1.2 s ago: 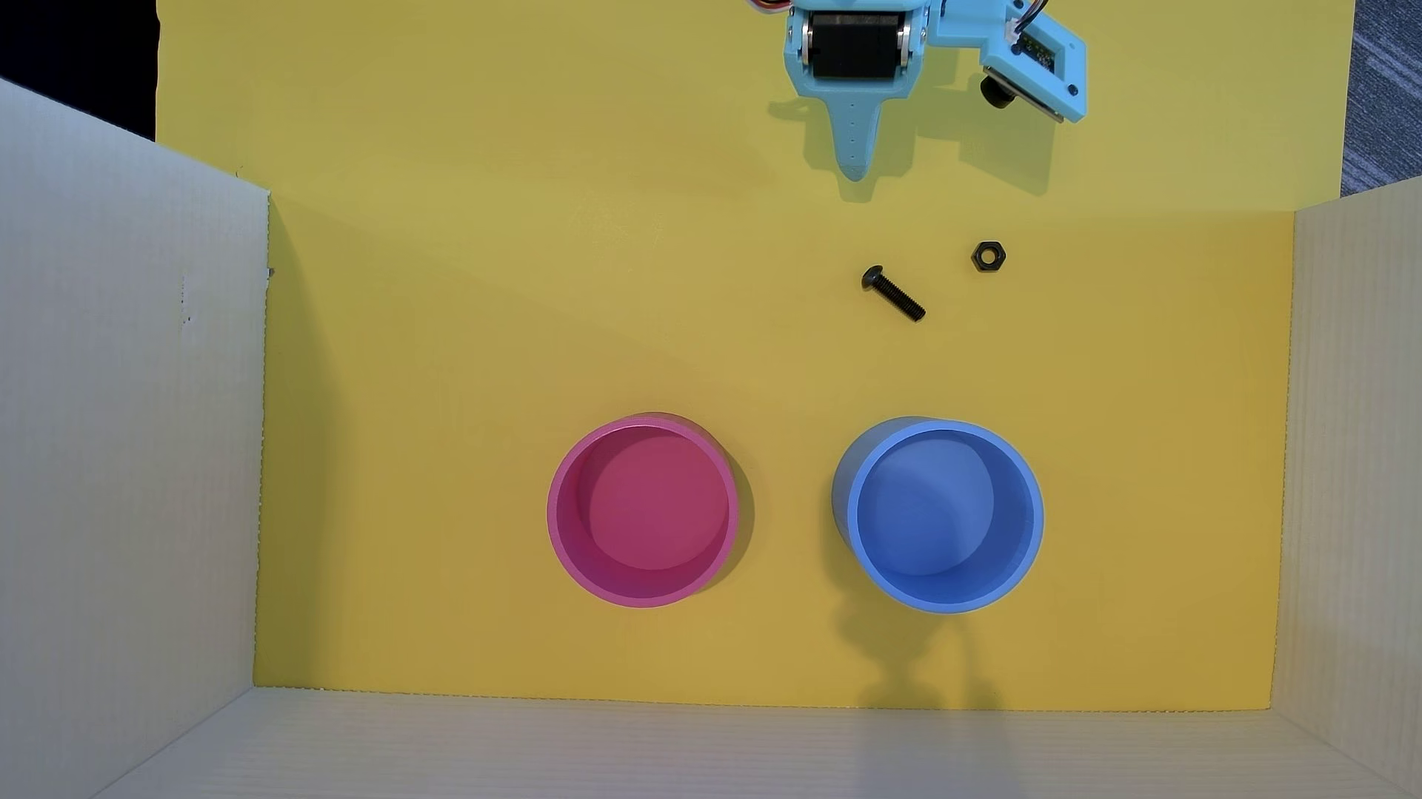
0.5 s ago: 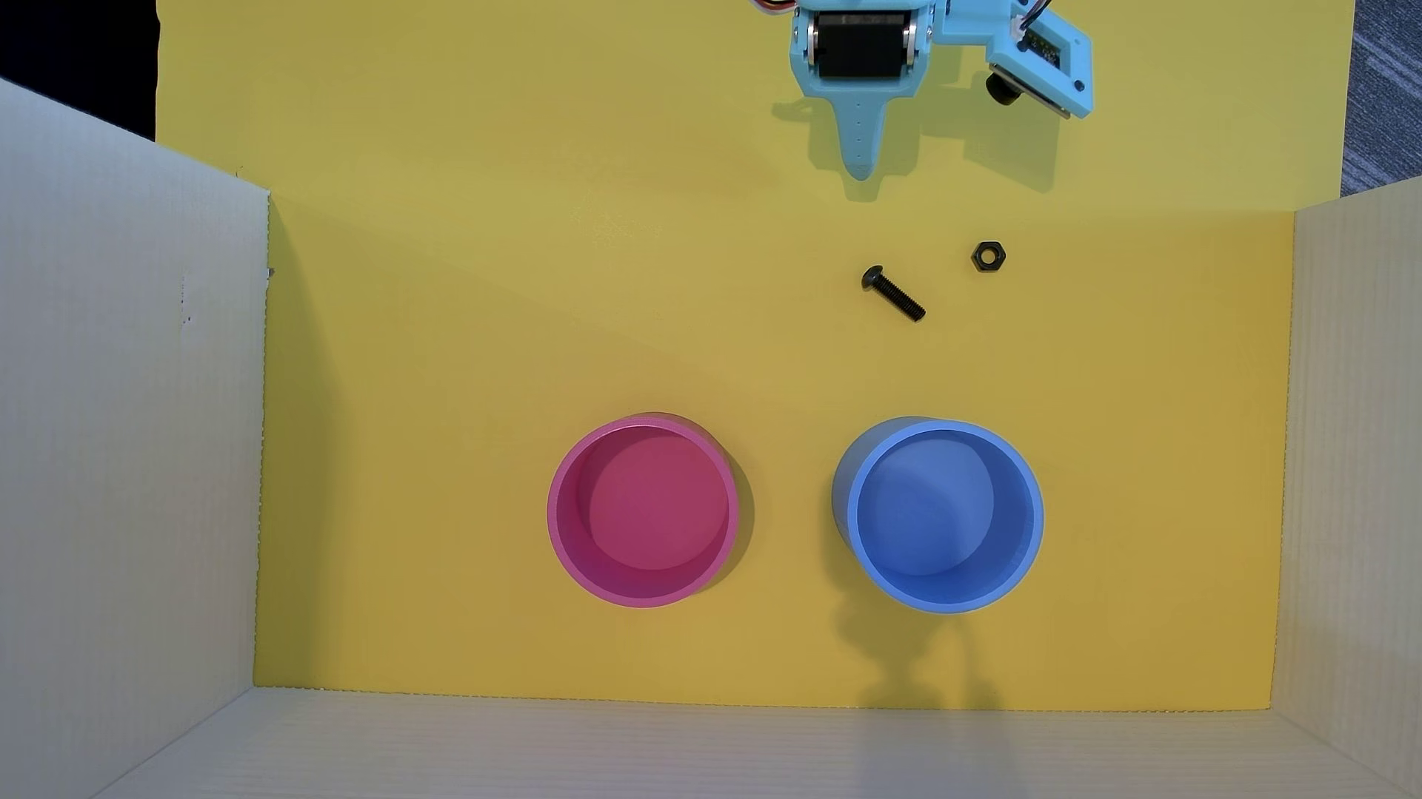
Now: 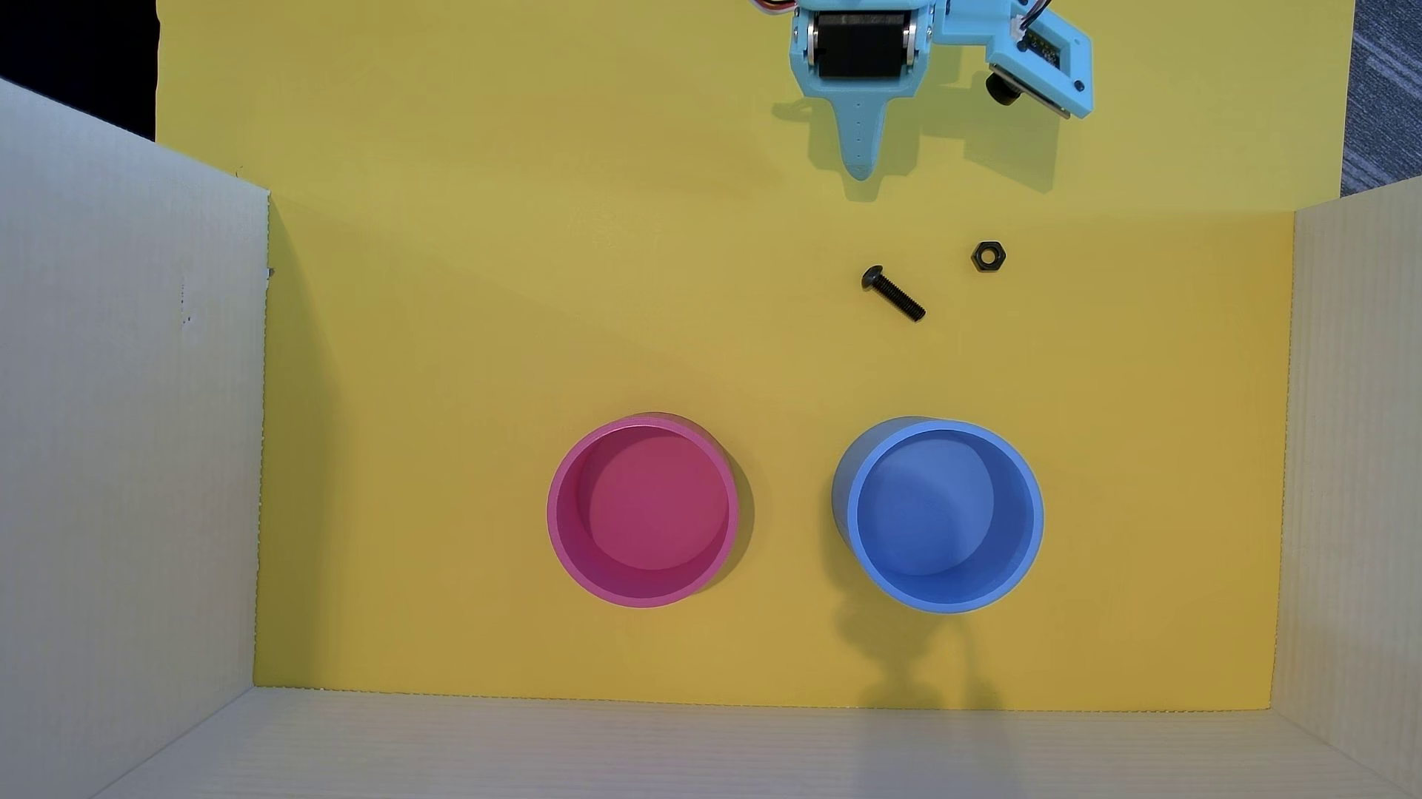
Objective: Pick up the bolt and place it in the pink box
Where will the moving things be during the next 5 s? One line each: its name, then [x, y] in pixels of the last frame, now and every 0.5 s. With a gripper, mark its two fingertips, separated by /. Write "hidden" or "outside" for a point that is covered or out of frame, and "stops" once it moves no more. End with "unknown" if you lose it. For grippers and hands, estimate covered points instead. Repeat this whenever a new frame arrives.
black bolt: [893, 293] [893, 293] [893, 293] [893, 293] [893, 293] [893, 293] hidden hidden [707, 417] [685, 489] [669, 522]
gripper: [850, 160]/[850, 161] [847, 152]/[847, 153] [924, 163]/[924, 165] [916, 224]/[909, 273] [899, 237]/[892, 277] [872, 236]/[864, 275] [870, 255]/[861, 293] [891, 258]/[890, 263] [733, 359]/[730, 364] [691, 471]/[689, 476] [671, 490]/[658, 511]

